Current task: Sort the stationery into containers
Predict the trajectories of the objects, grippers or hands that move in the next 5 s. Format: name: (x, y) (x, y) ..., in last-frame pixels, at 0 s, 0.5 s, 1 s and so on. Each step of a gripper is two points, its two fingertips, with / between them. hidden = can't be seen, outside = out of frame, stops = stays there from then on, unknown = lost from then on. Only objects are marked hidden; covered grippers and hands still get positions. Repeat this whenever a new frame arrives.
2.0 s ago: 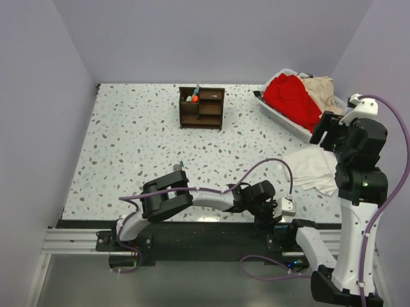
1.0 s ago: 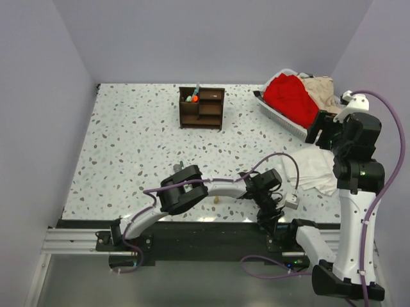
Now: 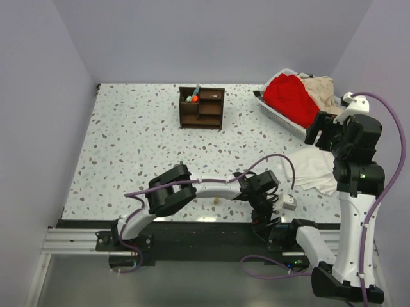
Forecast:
robot's left gripper: (268, 223)/(267, 239) (250, 203)/(254, 218) (237, 208)/(244, 220) (247, 194)/(259, 200) (251, 209)/(265, 215) (256, 202)/(273, 202) (246, 202)/(264, 200) (253, 205)/(272, 200) (253, 224)/(271, 215) (264, 228)/(279, 218) (265, 223)/(277, 215)
robot's right gripper: (309, 128)/(330, 132) (304, 127)/(326, 130) (300, 146)/(320, 152) (292, 168)/(310, 177) (291, 181)/(307, 193) (290, 192)/(306, 203) (282, 169)/(302, 179) (289, 180)/(307, 168) (289, 199)/(302, 185) (306, 208)/(317, 190) (319, 220)/(325, 203)

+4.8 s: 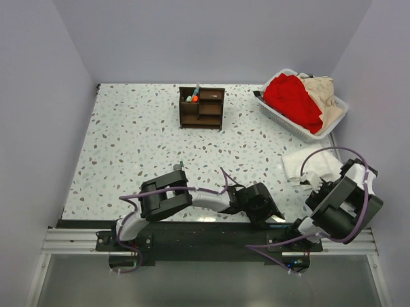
robot's left gripper: (270, 226)/(283, 217) (256, 205)/(273, 201) (254, 218)/(274, 217) (256, 219)/(276, 216) (257, 220)/(277, 216) (247, 195)/(268, 198) (226, 136)/(244, 150) (175, 112)/(193, 126) (169, 144)/(183, 153) (176, 152)/(186, 156) (177, 160)/(186, 163)
robot's right gripper: (317, 221)/(324, 205) (312, 221)/(318, 202) (310, 221)/(316, 200) (308, 222)/(313, 201) (312, 206)/(317, 185) (311, 173)/(327, 155) (306, 154)/(327, 142) (304, 139)/(326, 132) (289, 136)/(310, 129) stops

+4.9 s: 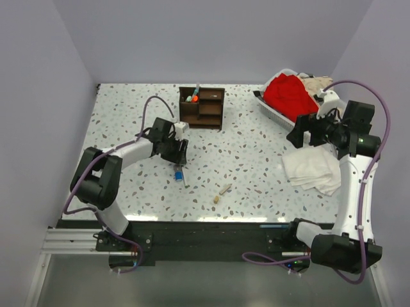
white marker with green cap: (184, 173) (183, 174) (185, 175) (193, 154) (203, 124) (192, 77) (199, 77) (204, 80) (223, 94) (222, 89) (222, 88)
blue and grey glue stick: (178, 173) (178, 173) (171, 174) (164, 176) (157, 179) (155, 181) stops
robot's left gripper: (176, 159)/(186, 162) (186, 163)/(191, 165) (193, 165)/(198, 168) (191, 166)/(192, 166) (212, 130)/(212, 130) (197, 62)/(198, 62) (200, 67)/(201, 67) (194, 69)/(194, 69) (189, 69)/(198, 75) (183, 55)/(198, 68) (164, 70)/(181, 81)
robot's right gripper: (288, 136)/(309, 130) (287, 139)/(308, 133) (288, 140)/(309, 132) (287, 141)/(308, 134) (289, 139)/(312, 132) (294, 134)/(318, 128) (296, 133)/(320, 129) (295, 133)/(319, 130) (295, 134)/(319, 131) (275, 129)/(296, 122) (243, 98)/(258, 89)

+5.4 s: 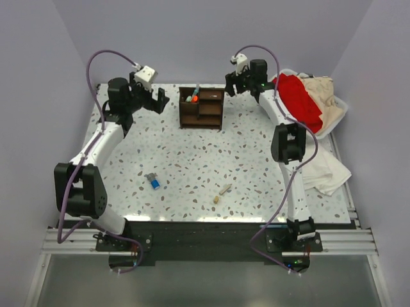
white marker with green cap: (222, 88) hidden hidden hidden hidden hidden hidden hidden (222, 92) hidden (224, 103)
robot's left gripper: (151, 88)/(169, 98) (160, 113)/(175, 122) (166, 120)/(180, 127) (171, 114)/(185, 120) (173, 115)/(186, 122) (174, 118)/(187, 125) (177, 119)/(190, 125) (177, 119)/(190, 125) (178, 120)/(191, 127) (184, 117)/(197, 124) (184, 116)/(197, 122)
robot's right gripper: (225, 89)/(236, 82) (216, 87)/(228, 81) (213, 90)/(228, 85) (214, 87)/(228, 86) (223, 80)/(235, 81) (210, 84)/(224, 84) (213, 87)/(225, 89) (227, 75)/(238, 75) (217, 78)/(230, 76) (210, 87)/(224, 86) (221, 96)/(234, 98)

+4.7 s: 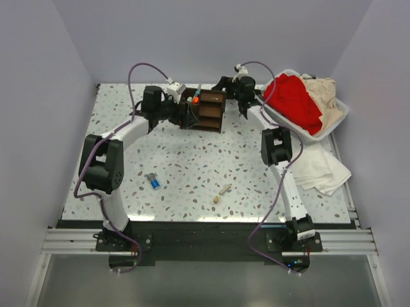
white marker with green cap: hidden (224, 103) (223, 111) (222, 115) (222, 115) (221, 114) (220, 114) (220, 114) (220, 114) (223, 115) (230, 105)
brown wooden desk organizer: (202, 109) (201, 113) (201, 113) (201, 113) (199, 114) (190, 116) (181, 118) (180, 118) (182, 119) (188, 121) (189, 119)
robot's left gripper: (185, 115)/(198, 121) (180, 119)/(194, 125) (167, 116)/(182, 122) (167, 101)/(182, 109) (174, 110)/(178, 112) (166, 115)/(167, 115) (157, 119)/(159, 119) (156, 120)/(158, 120) (159, 121)/(161, 121) (165, 125)/(167, 125) (165, 124)/(167, 124)
robot's right gripper: (212, 89)/(225, 89) (220, 96)/(233, 97) (217, 80)/(229, 72) (223, 90)/(236, 81) (229, 87)/(241, 75) (230, 104)/(237, 92) (223, 116)/(227, 106) (223, 119)/(225, 112) (224, 121)/(226, 116) (226, 121)/(226, 121) (236, 110)/(236, 110)

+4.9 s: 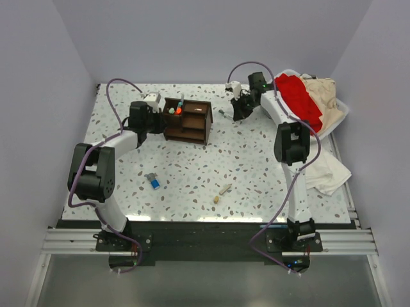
white marker with green cap: (229, 116) (233, 72) (224, 71) (215, 75) (206, 81) (202, 89) (199, 114) (192, 159) (192, 159) (192, 159) hidden
brown wooden desk organizer: (188, 121) (195, 113) (211, 115) stops
robot's left gripper: (165, 125)/(167, 125) (175, 119)/(176, 119) (178, 117)/(197, 116) (189, 80)/(203, 89) (198, 81)/(204, 87) (197, 79)/(204, 83) (188, 75)/(197, 78) (178, 77)/(187, 79) (170, 118)/(172, 134) (184, 153)/(183, 154) (192, 171)/(192, 171)
robot's right gripper: (234, 119)/(235, 118) (238, 79)/(238, 78) (230, 85)/(230, 85) (219, 85)/(219, 85) (208, 90)/(209, 90) (206, 97)/(206, 97) (210, 93)/(211, 93) (211, 105)/(214, 102) (223, 138)/(227, 126) (234, 143)/(239, 131) (243, 141)/(249, 132)

